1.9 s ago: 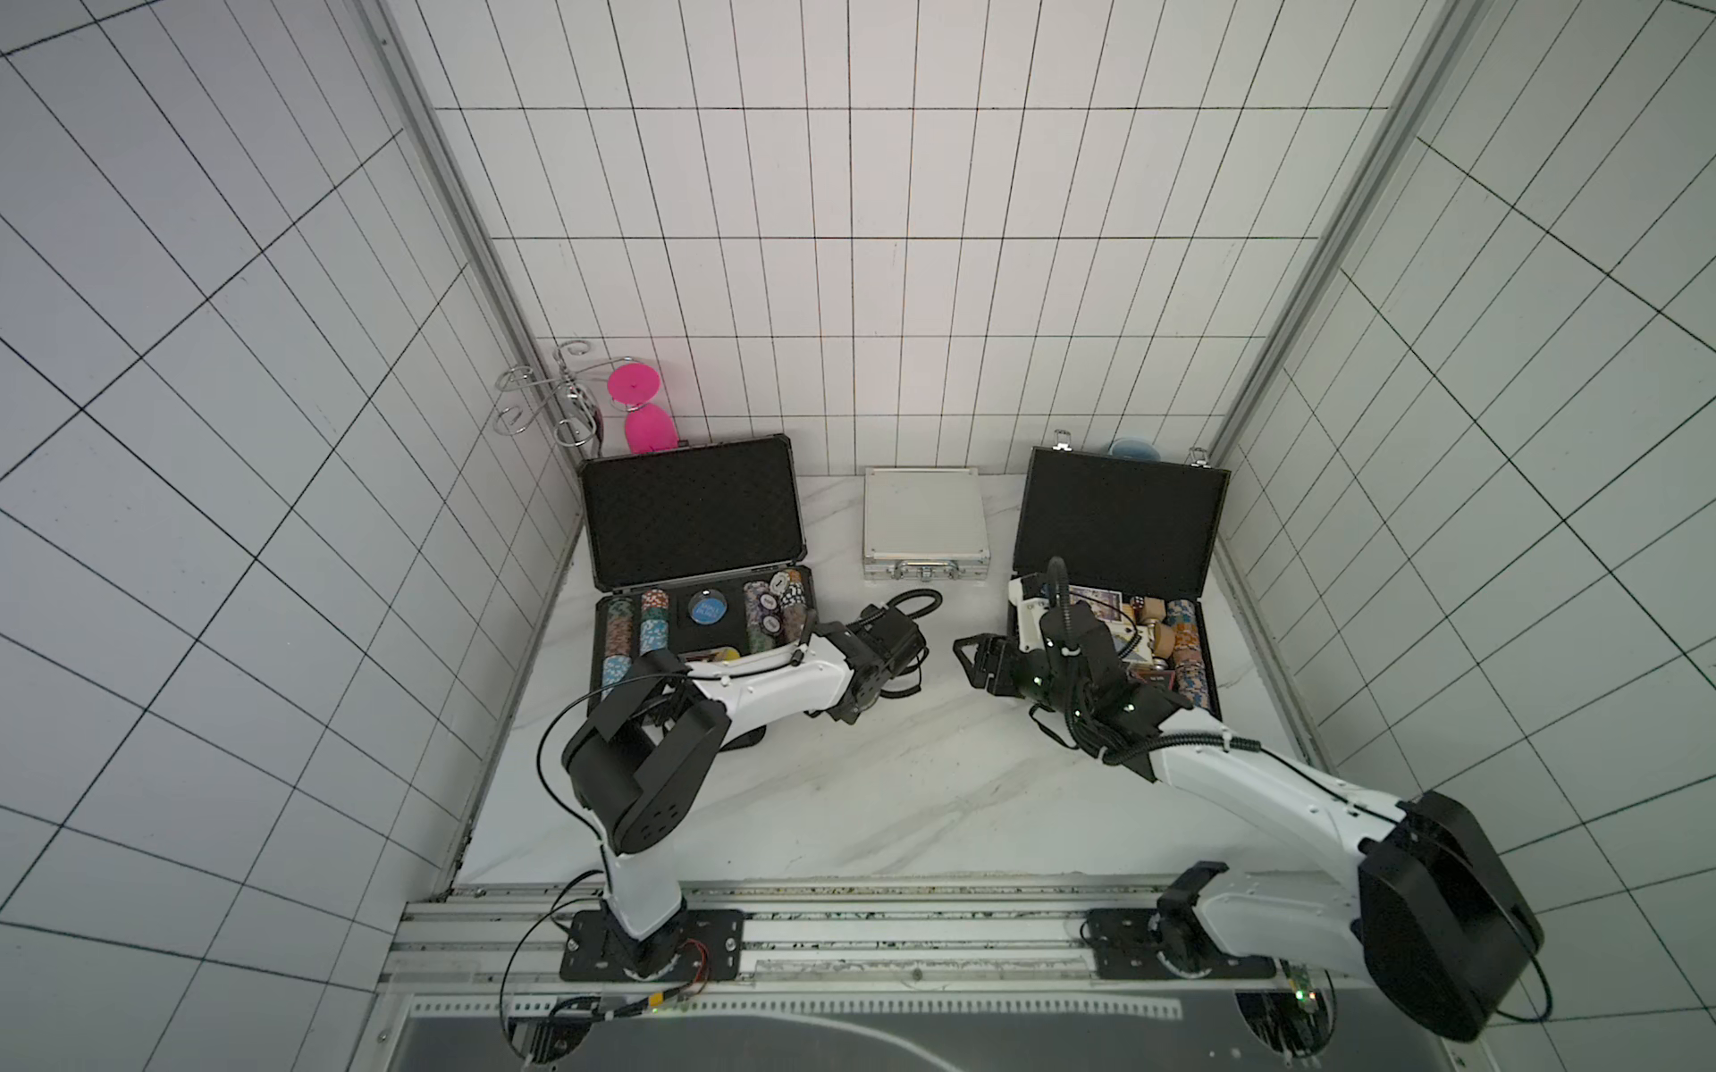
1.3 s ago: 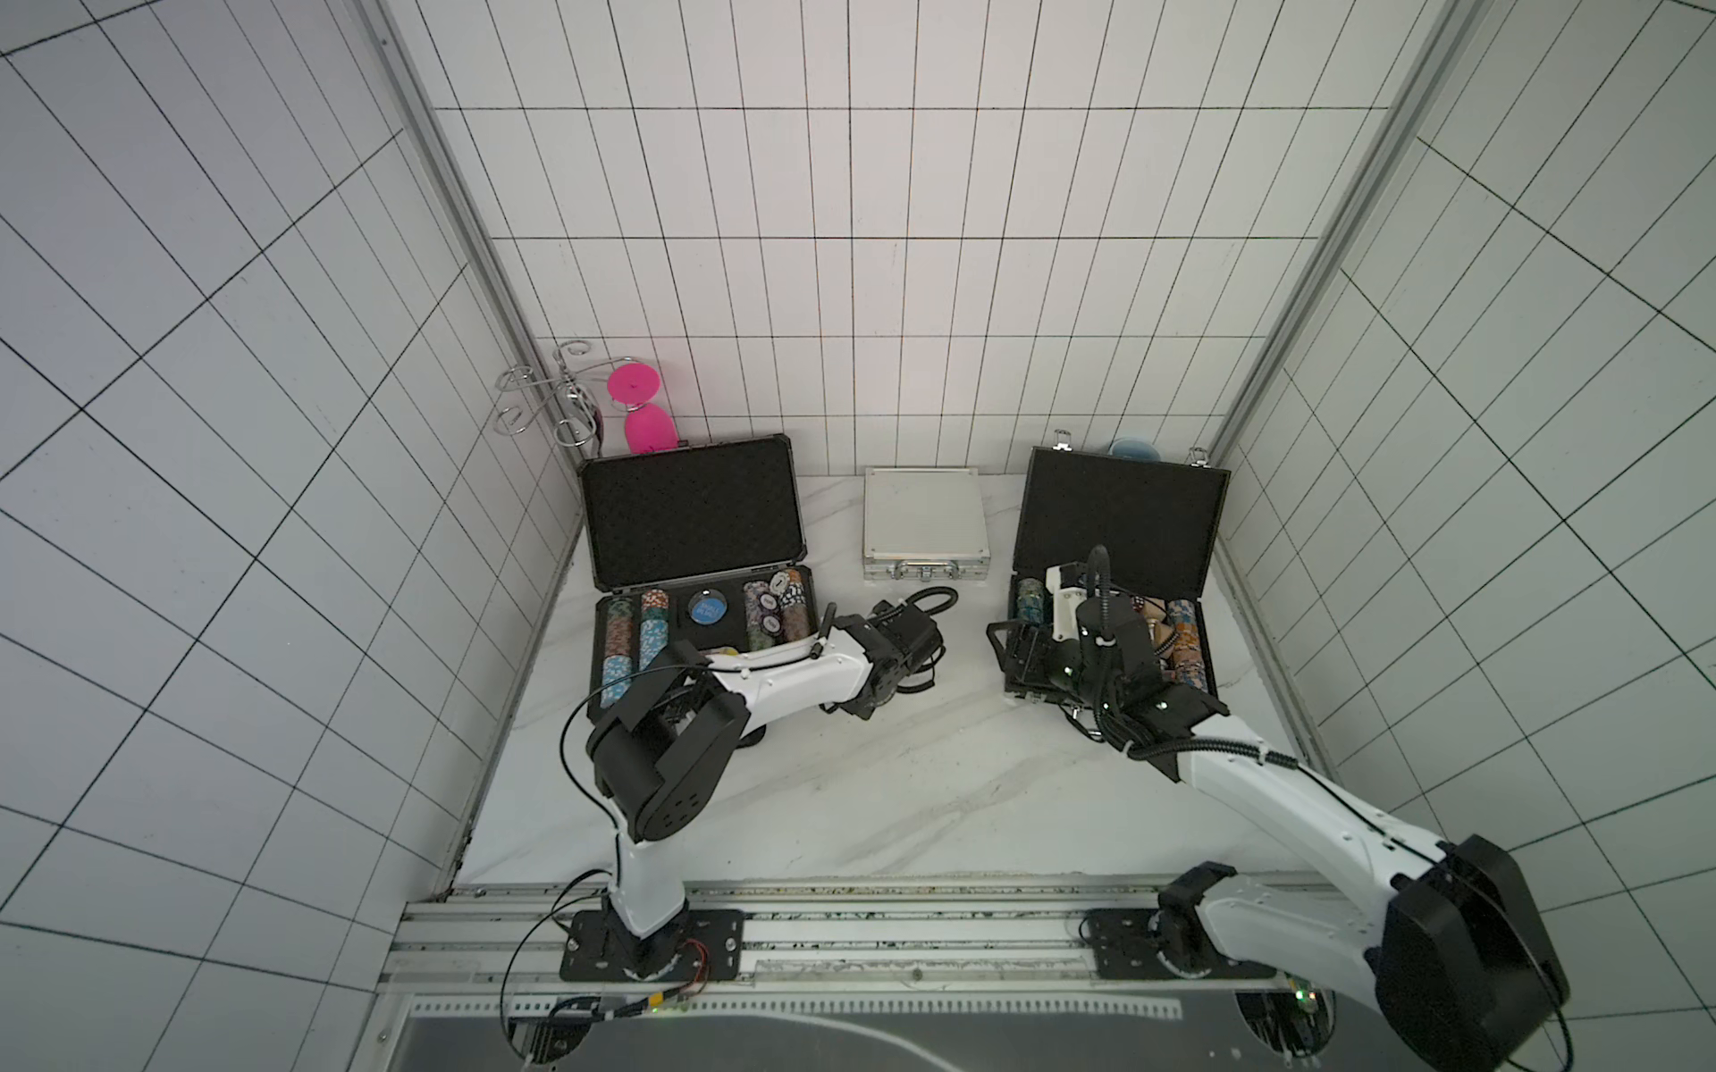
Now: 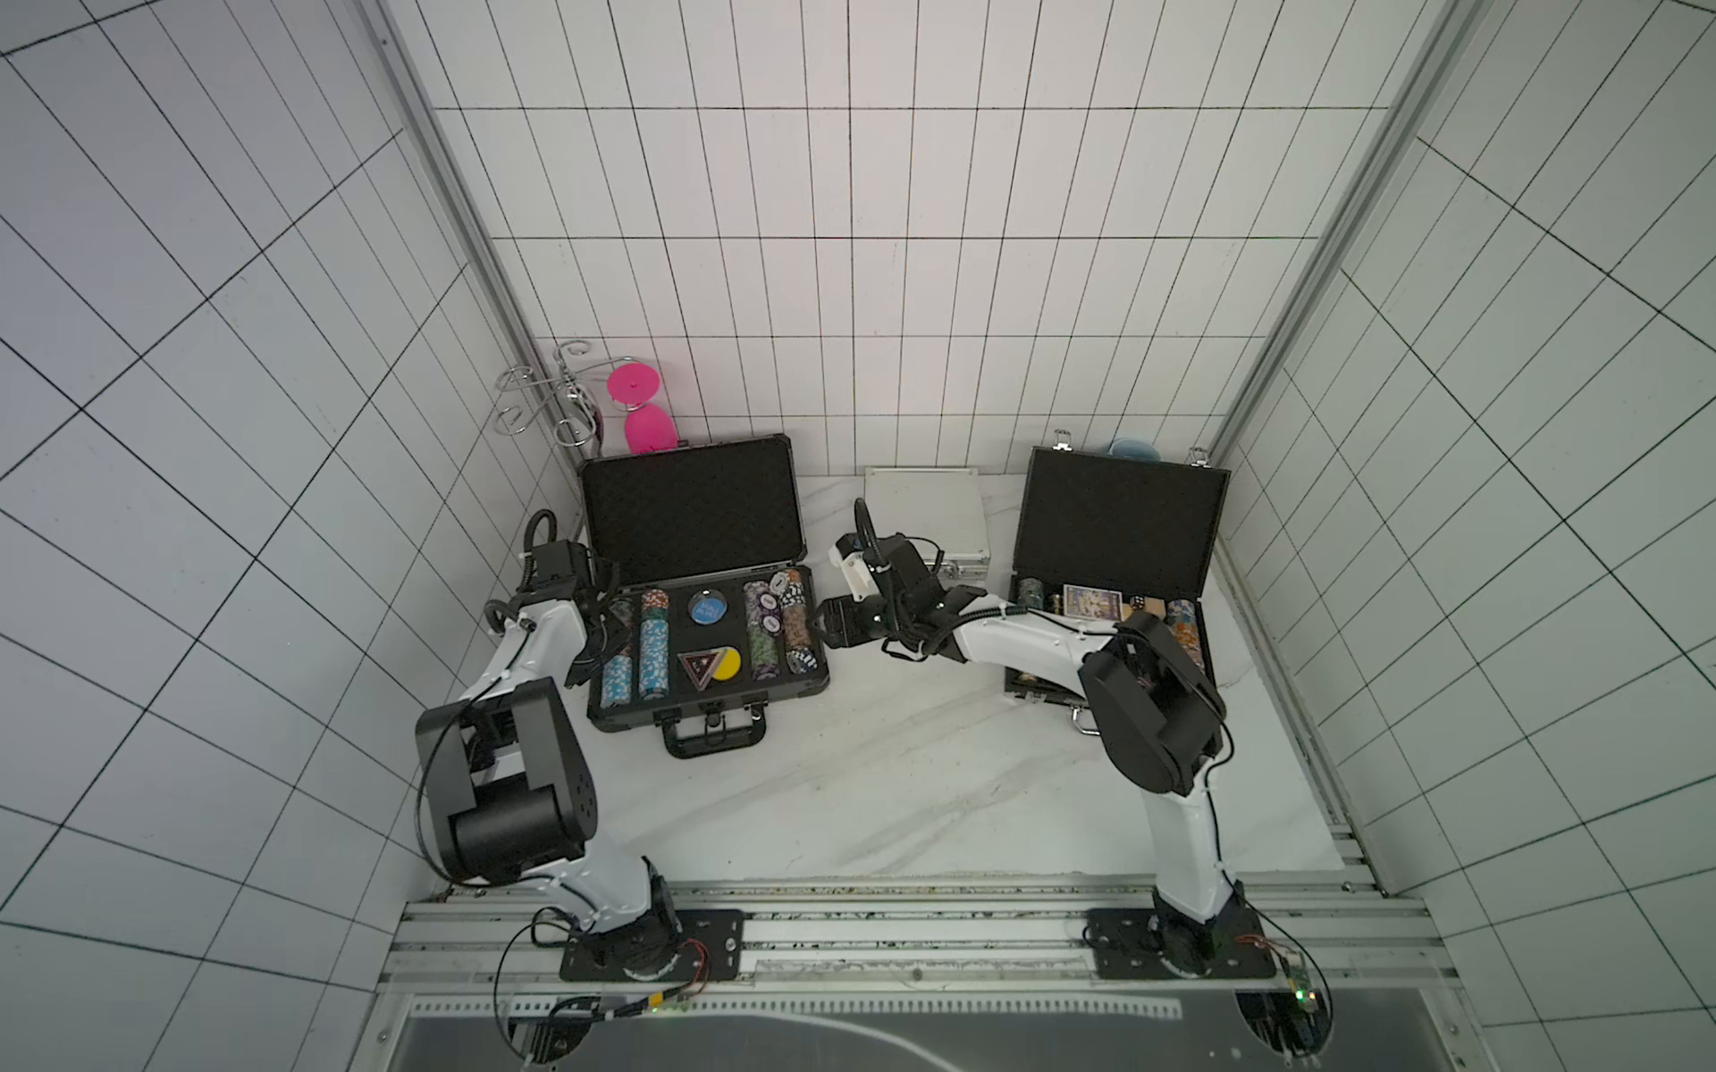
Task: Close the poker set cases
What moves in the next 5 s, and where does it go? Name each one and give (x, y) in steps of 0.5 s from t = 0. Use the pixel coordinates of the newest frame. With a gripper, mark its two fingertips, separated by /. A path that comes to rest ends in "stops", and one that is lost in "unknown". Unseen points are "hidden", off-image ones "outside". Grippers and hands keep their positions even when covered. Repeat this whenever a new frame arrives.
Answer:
robot's left gripper: (586, 668)/(605, 651) (588, 678)/(598, 667) (595, 659)/(601, 654) (598, 654)/(601, 652) (595, 660)/(615, 637) (560, 663)/(584, 631) (570, 685)/(588, 656) (575, 655)/(592, 628) (577, 619)/(592, 592) (580, 587)/(592, 562) (582, 579)/(594, 559)
robot's right gripper: (809, 622)/(837, 615) (812, 630)/(833, 626) (810, 630)/(825, 627) (821, 636)/(833, 635) (829, 617)/(846, 615) (841, 607)/(859, 603) (845, 612)/(863, 608) (850, 612)/(869, 607) (824, 560)/(850, 557) (809, 540)/(837, 536) (803, 542)/(830, 537)

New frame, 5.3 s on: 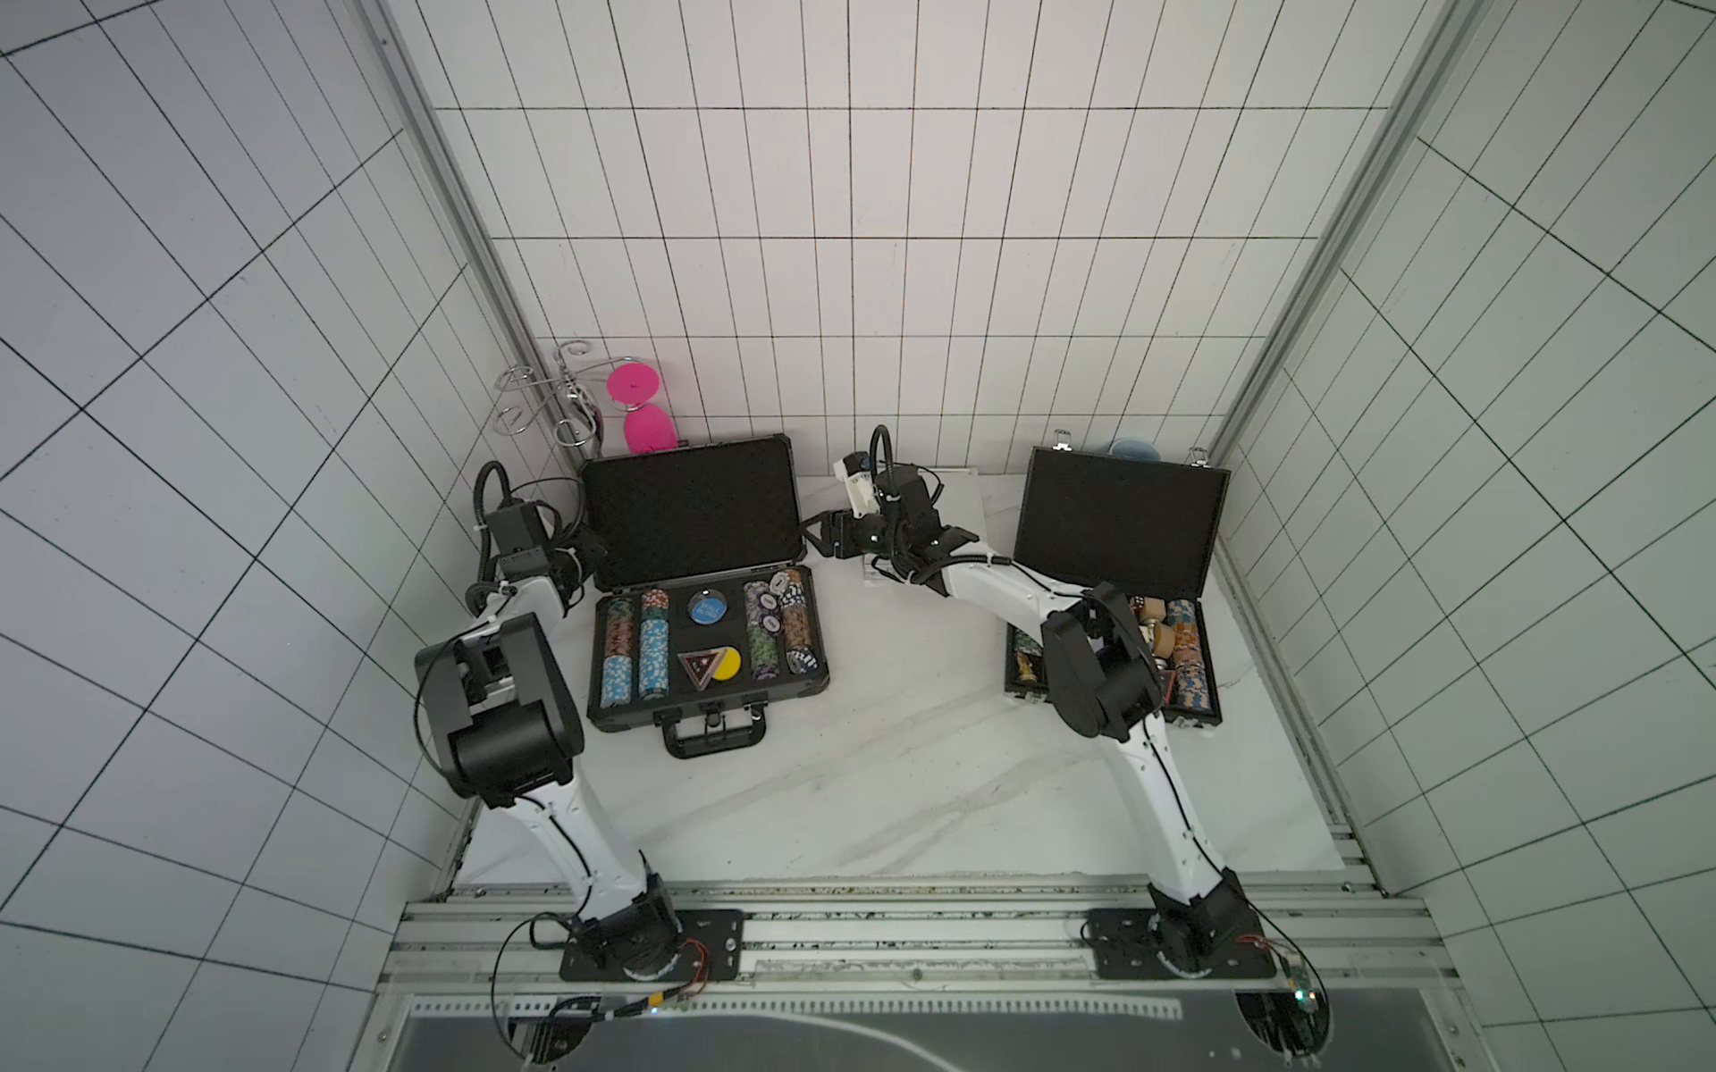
dark grey poker case with black handle: (703, 590) (703, 590) (703, 590) (722, 593) (734, 595) (737, 597) (752, 621) (785, 641) (834, 649) (864, 639) (877, 635)
robot's left gripper: (586, 553)/(603, 534) (584, 557)/(602, 542) (600, 551)/(607, 548) (610, 554)/(616, 551) (631, 553)/(636, 551) (628, 560)/(633, 558) (639, 577)/(643, 575) (671, 585)/(676, 583) (729, 585)/(733, 583) (767, 574)/(772, 573) (758, 574)/(777, 564)
robot's right gripper: (802, 524)/(829, 520) (804, 512)/(831, 506) (808, 524)/(835, 518) (823, 533)/(852, 529) (820, 528)/(837, 526) (822, 527)/(829, 526) (840, 550)/(846, 549) (876, 575)/(882, 575) (936, 582)/(941, 582) (972, 573)/(977, 573) (964, 566)/(992, 569)

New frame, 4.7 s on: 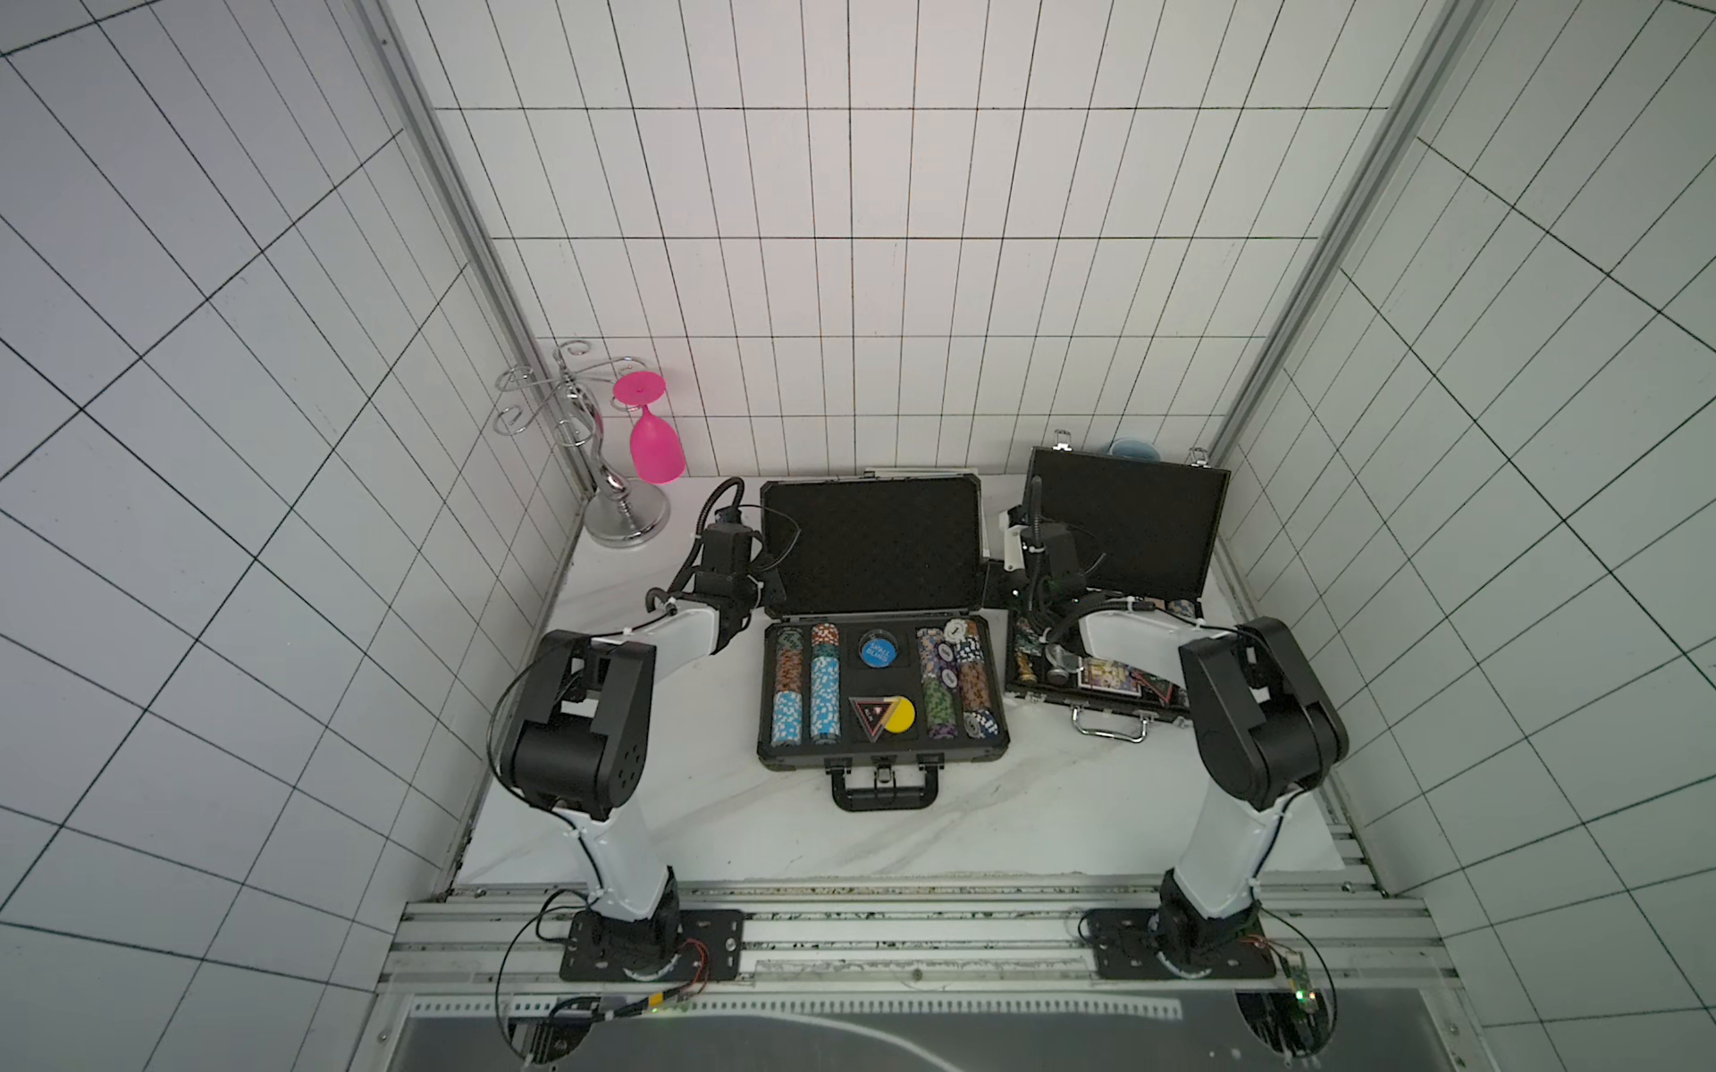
robot's left gripper: (772, 573)/(777, 572) (758, 545)/(778, 534) (727, 504)/(752, 481) (750, 522)/(764, 497) (745, 532)/(748, 507) (765, 528)/(774, 510) (779, 523)/(794, 507) (780, 519)/(792, 506) (773, 519)/(789, 513) (768, 528)/(790, 527) (763, 535)/(788, 535)
robot's right gripper: (975, 571)/(983, 572) (967, 553)/(996, 556) (962, 552)/(996, 553) (955, 555)/(988, 555) (943, 564)/(976, 562) (938, 565)/(972, 563) (939, 567)/(973, 564) (940, 568)/(975, 565) (956, 546)/(993, 543) (949, 431)/(988, 423) (931, 479)/(962, 471)

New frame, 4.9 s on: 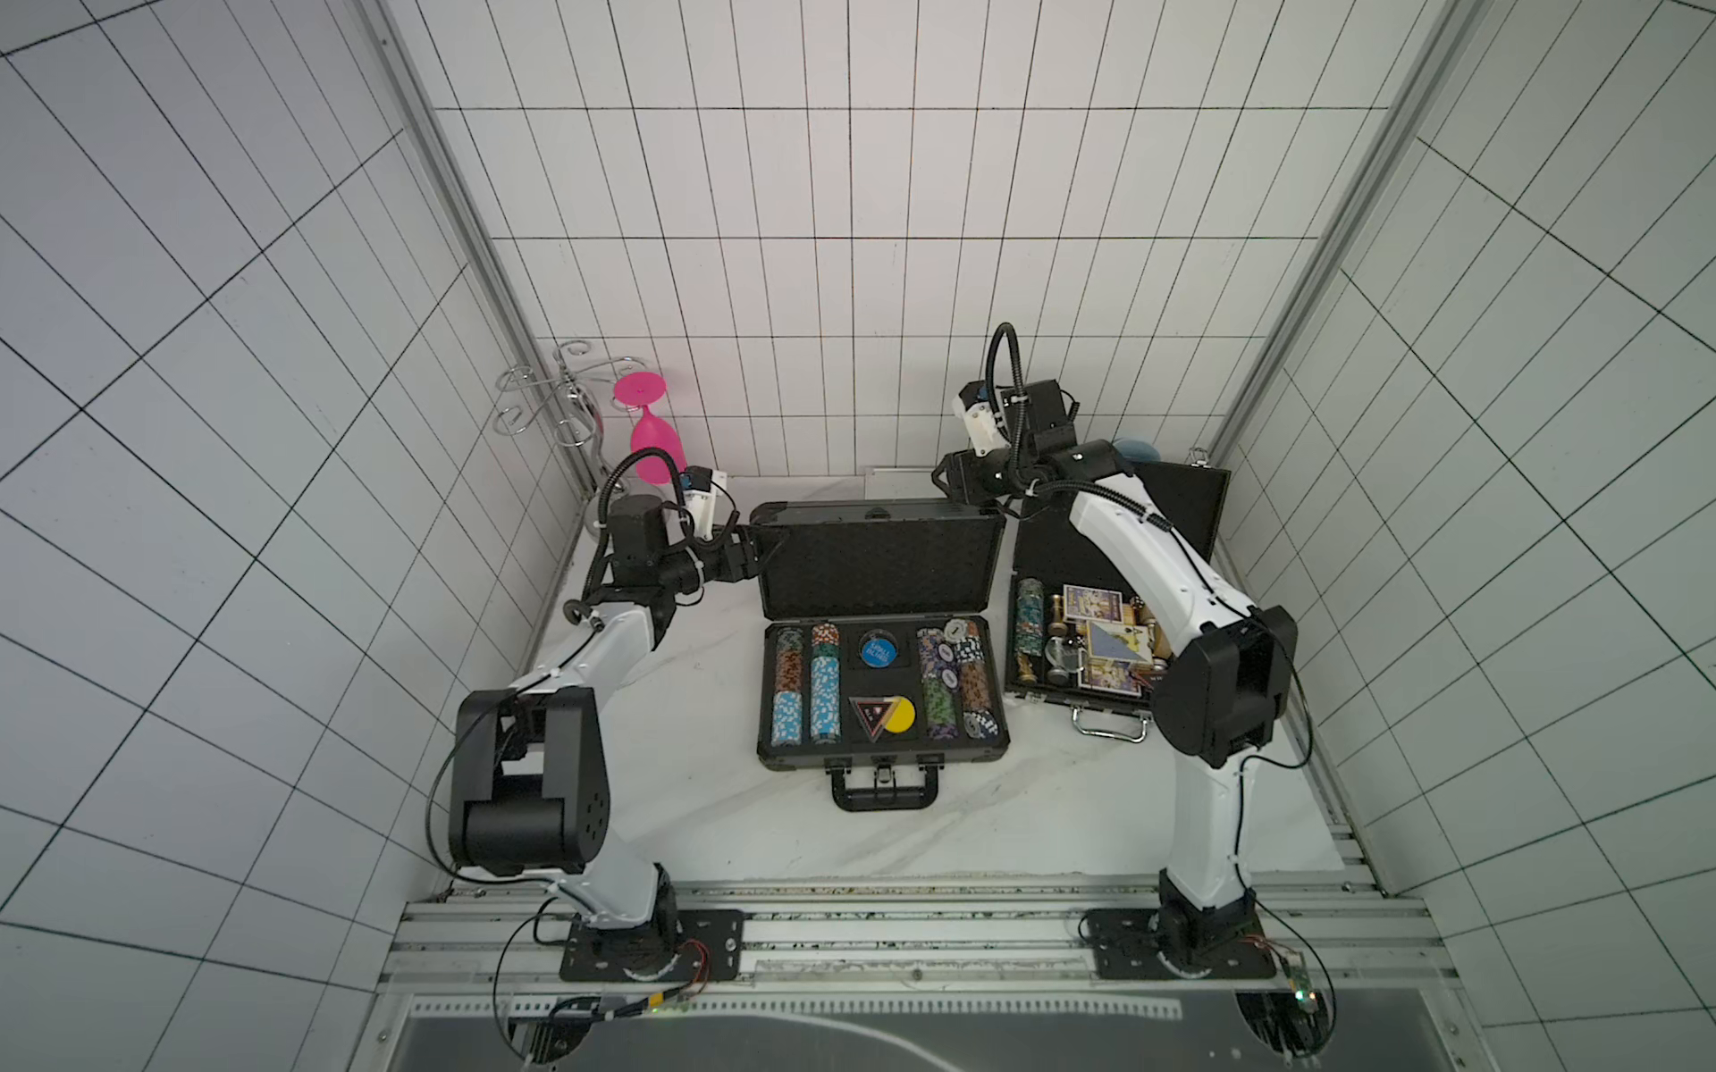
dark grey poker case with black handle: (879, 646) (877, 635) (877, 635) (877, 635) (877, 635) (878, 640) (879, 646) (880, 653) (881, 674) (882, 691) (882, 697)
robot's left gripper: (764, 534)/(789, 534) (745, 537)/(768, 531) (737, 523)/(761, 510) (735, 518)/(762, 505) (735, 516)/(762, 502) (739, 508)/(766, 496) (739, 484)/(771, 470) (774, 437)/(819, 425) (822, 546)/(868, 541) (822, 539)/(867, 532) (816, 552)/(861, 544)
robot's right gripper: (932, 477)/(963, 469) (933, 500)/(963, 493) (951, 518)/(989, 514) (980, 516)/(1010, 514) (974, 523)/(993, 522) (971, 533)/(979, 532) (978, 536)/(982, 535) (989, 572)/(994, 571) (997, 612)/(1005, 610) (1002, 666)/(1025, 664) (1009, 700)/(1036, 701)

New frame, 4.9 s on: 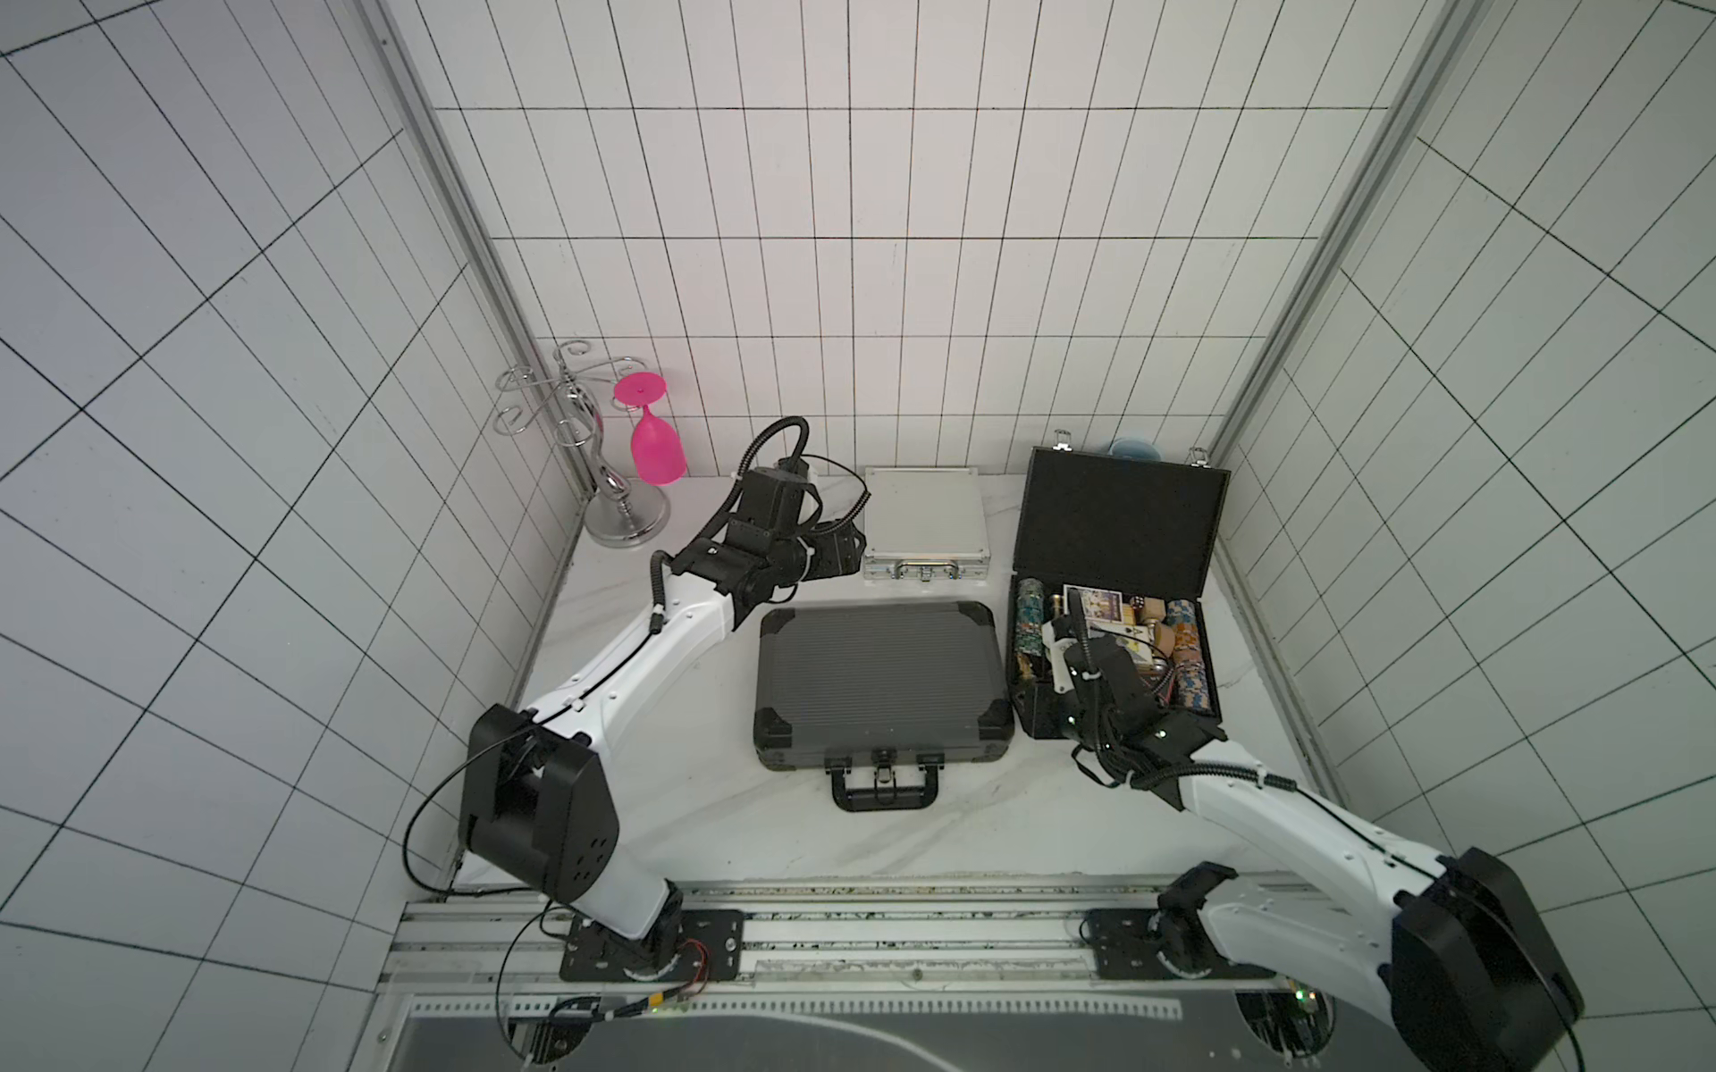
robot's left gripper: (819, 548)/(863, 540) (806, 593)/(849, 586) (794, 643)/(832, 637) (834, 640)/(857, 636) (854, 645)/(865, 644) (859, 700)/(861, 700) stops
robot's right gripper: (1008, 696)/(1034, 697) (1008, 707)/(1040, 708) (993, 690)/(1025, 686) (967, 686)/(980, 684) (971, 691)/(981, 690) (970, 690)/(981, 689) (935, 764)/(949, 755) (896, 789)/(912, 774) (886, 778)/(907, 775) stops

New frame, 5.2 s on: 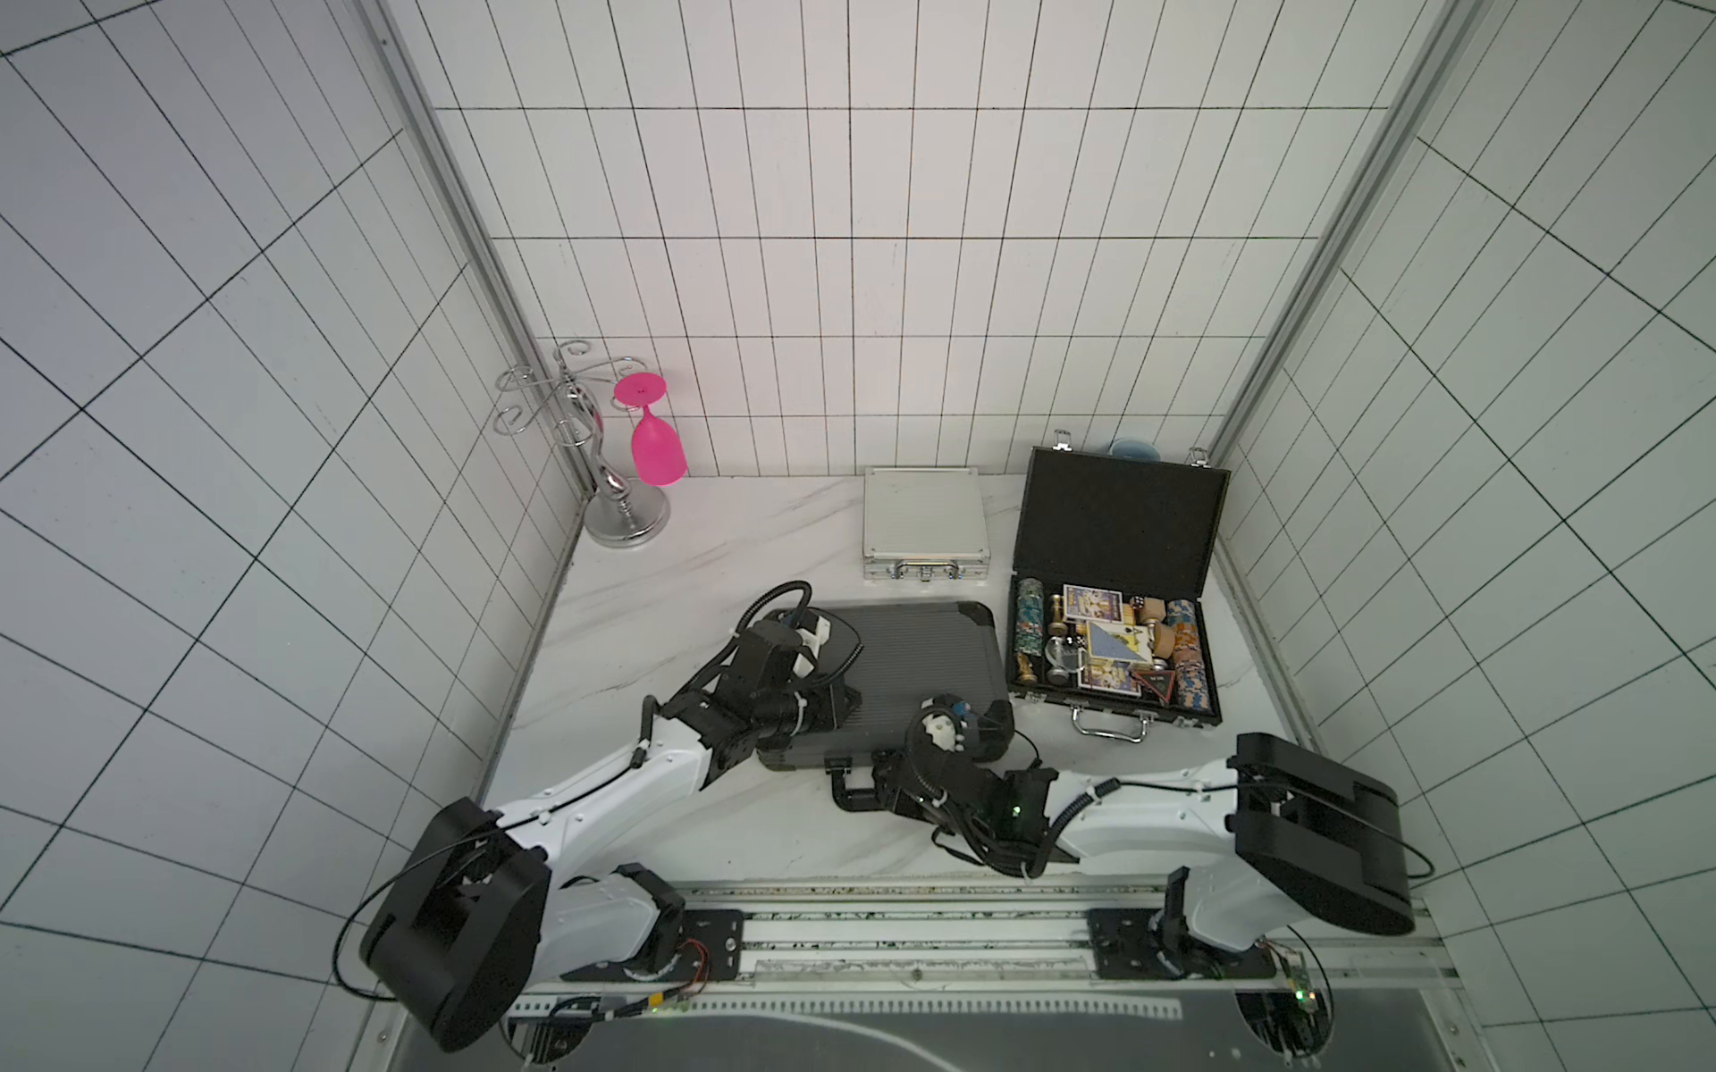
robot's right gripper: (876, 772)/(902, 780) (866, 772)/(894, 778) (866, 769)/(891, 776) (868, 770)/(891, 777) (867, 773)/(891, 781) (855, 778)/(876, 788) (869, 770)/(893, 779) (868, 760)/(891, 769) (868, 758)/(891, 768) (872, 757)/(891, 765) (866, 745)/(881, 750)

